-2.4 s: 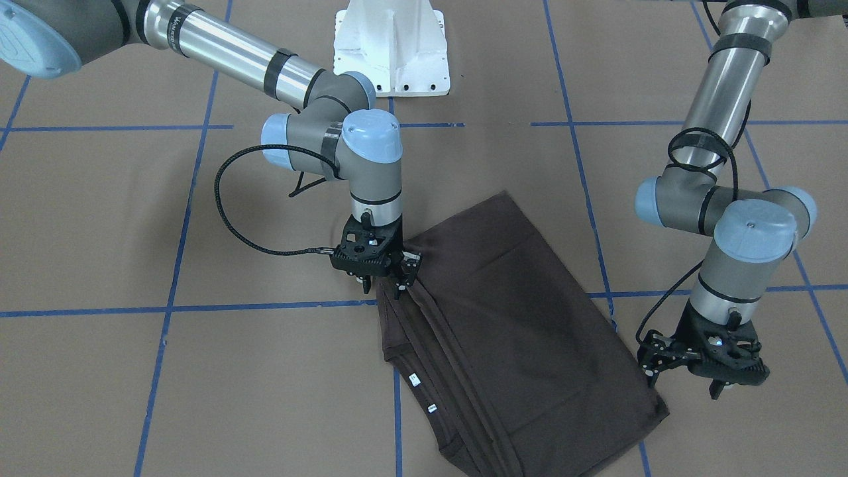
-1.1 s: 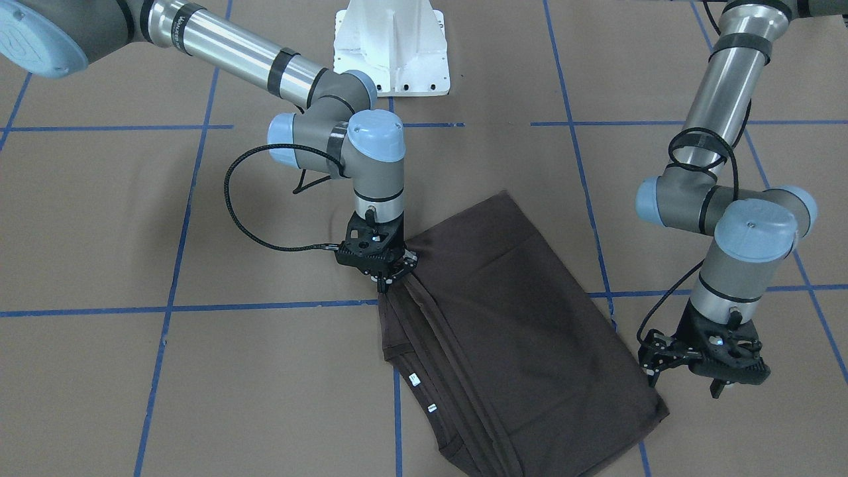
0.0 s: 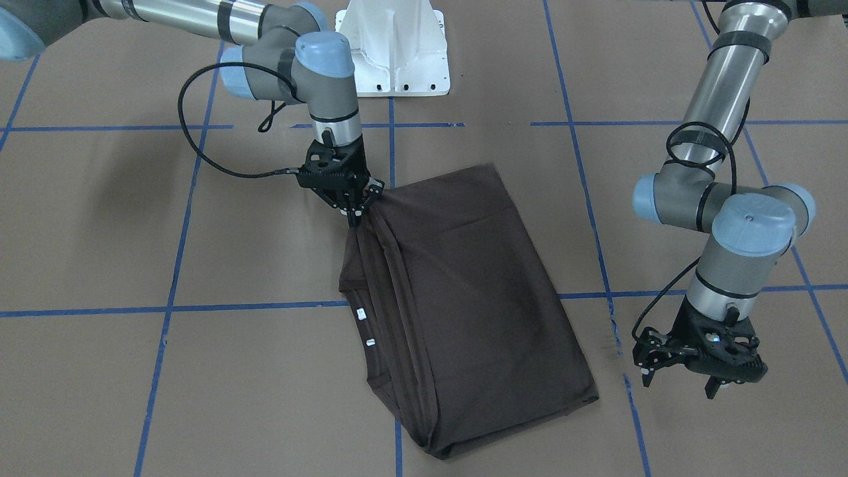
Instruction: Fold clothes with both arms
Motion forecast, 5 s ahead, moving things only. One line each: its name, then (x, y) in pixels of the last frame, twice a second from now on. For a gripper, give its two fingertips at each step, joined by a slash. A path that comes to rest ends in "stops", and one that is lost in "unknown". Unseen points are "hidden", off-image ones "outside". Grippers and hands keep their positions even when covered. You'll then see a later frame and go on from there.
dark brown T-shirt: (462, 309) (413, 260) (407, 252) (405, 250) stops
robot's left gripper: (704, 392)/(646, 381) (702, 392)/(644, 381) (694, 388)/(637, 376) (688, 384)/(632, 370) (688, 383)/(632, 370) (690, 382)/(634, 369) (690, 382)/(635, 369) (690, 381)/(634, 369) (691, 381)/(635, 368) (676, 366)/(622, 354) (605, 267)/(560, 252)
robot's right gripper: (356, 225)/(355, 225) (331, 161)/(330, 161) (331, 150)/(321, 151) (351, 135)/(317, 140) (345, 139)/(328, 142) (338, 141)/(337, 142) (336, 142)/(336, 142) (317, 145)/(317, 145) (315, 143)/(313, 143) (341, 118)/(305, 124) (343, 110)/(300, 122)

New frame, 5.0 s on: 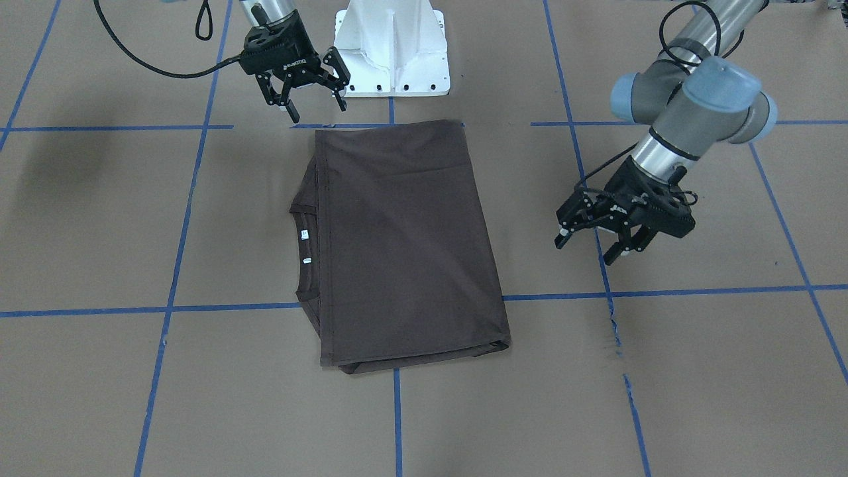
robot's left gripper: (606, 269)/(561, 254) (539, 173)/(503, 159) (478, 133)/(460, 132) (471, 129)/(455, 129) (464, 127)/(448, 127) (457, 125)/(444, 126) (456, 128)/(444, 128) (450, 128)/(449, 128) (446, 126)/(446, 126) stops
robot's right gripper: (344, 110)/(300, 122) (331, 122)/(286, 133) (326, 124)/(282, 135) (324, 127)/(280, 137) (323, 127)/(279, 137) (323, 127)/(279, 137) (323, 128)/(279, 138) (322, 137)/(279, 144) (328, 149)/(295, 144) (338, 150)/(303, 143) (340, 152)/(312, 146)

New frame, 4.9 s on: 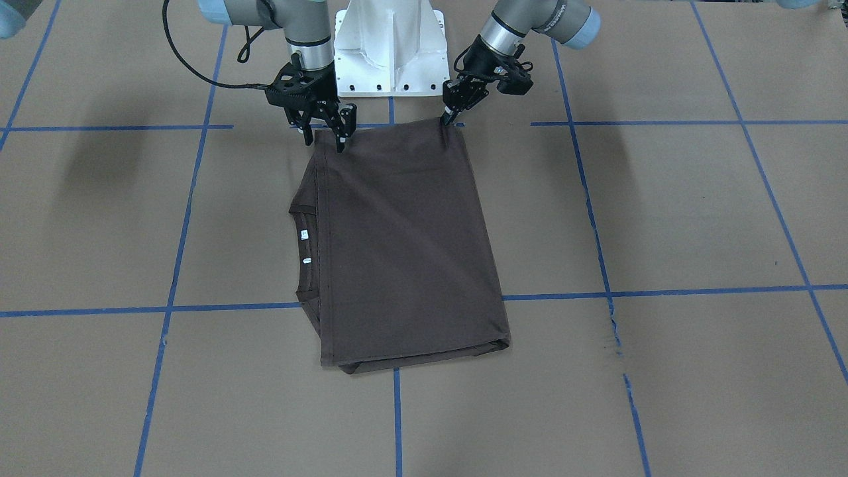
dark brown T-shirt: (399, 248) (399, 248) (399, 248) (399, 248) (399, 246) (399, 241) (399, 236) (400, 226) (401, 215) (402, 216) (404, 235)
robot's left gripper: (444, 125)/(444, 125) (444, 124)/(443, 124) (444, 124)/(443, 124) (444, 124)/(443, 124) (443, 124)/(443, 124) (443, 124)/(442, 123) (441, 104)/(440, 104) (446, 48)/(445, 48) (448, 62)/(447, 62) (462, 141)/(461, 141) (489, 215)/(489, 215)
robot's right gripper: (341, 151)/(310, 145) (340, 153)/(312, 147) (339, 154)/(311, 147) (337, 155)/(311, 149) (334, 156)/(318, 152) (329, 154)/(327, 154) (334, 139)/(332, 138) (324, 93)/(322, 93) (330, 119)/(328, 119) (339, 181)/(337, 180) (350, 241)/(348, 241)

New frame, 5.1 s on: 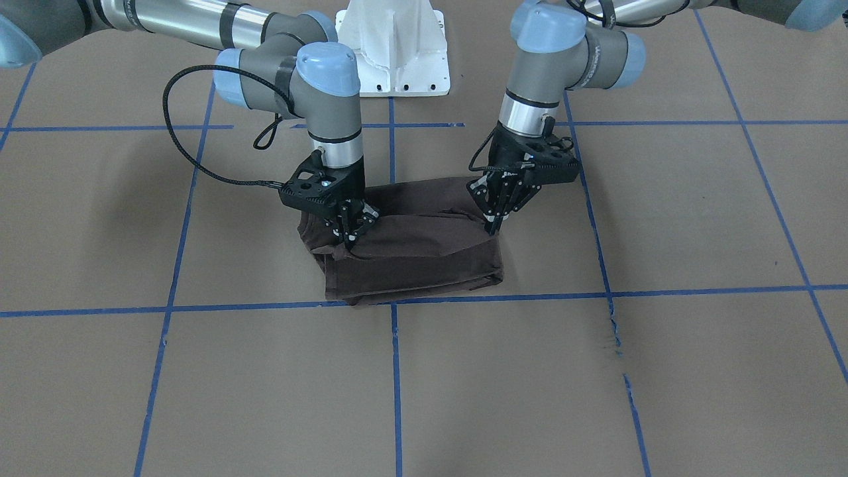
robot's left gripper: (491, 231)/(491, 231) (495, 256)/(495, 256) (513, 257)/(493, 258) (538, 255)/(492, 252) (538, 254)/(492, 250) (539, 253)/(492, 250) (542, 249)/(495, 245) (536, 247)/(490, 243) (497, 248)/(453, 247) (482, 259)/(438, 260) (503, 285)/(458, 288)
robot's right gripper: (349, 247)/(347, 246) (344, 255)/(341, 254) (357, 255)/(335, 250) (402, 229)/(355, 225) (405, 231)/(360, 231) (389, 255)/(343, 254) (348, 317)/(297, 312) (340, 347)/(285, 343) (341, 332)/(286, 331) (333, 332)/(278, 331) (327, 334)/(271, 332)

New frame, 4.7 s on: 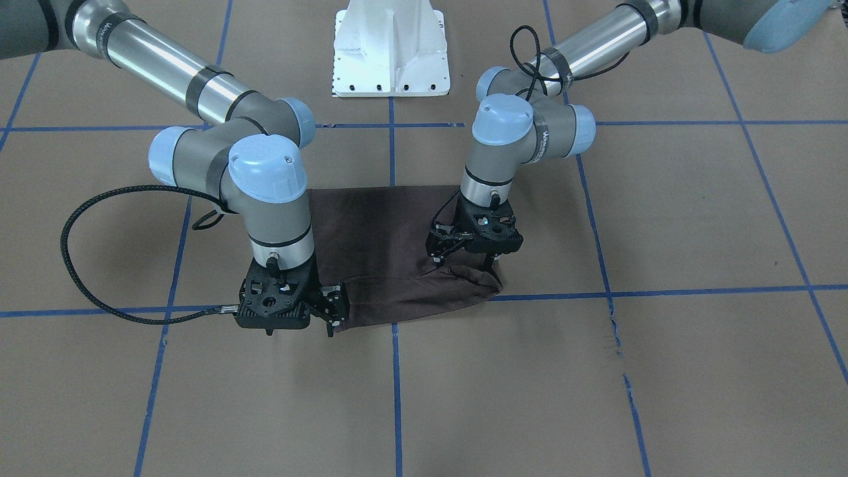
robot's left gripper: (485, 267)/(441, 269) (524, 302)/(478, 307) (548, 325)/(500, 329) (530, 306)/(482, 306) (536, 295)/(491, 295) (565, 305)/(518, 302) (610, 319)/(558, 313) (736, 285)/(674, 270) outside/(839, 203) outside outside
robot's right gripper: (330, 333)/(274, 332) (326, 334)/(271, 333) (327, 333)/(271, 332) (328, 330)/(273, 329) (327, 330)/(272, 329) (325, 331)/(270, 329) (270, 333)/(213, 334) (59, 324)/outside outside outside outside

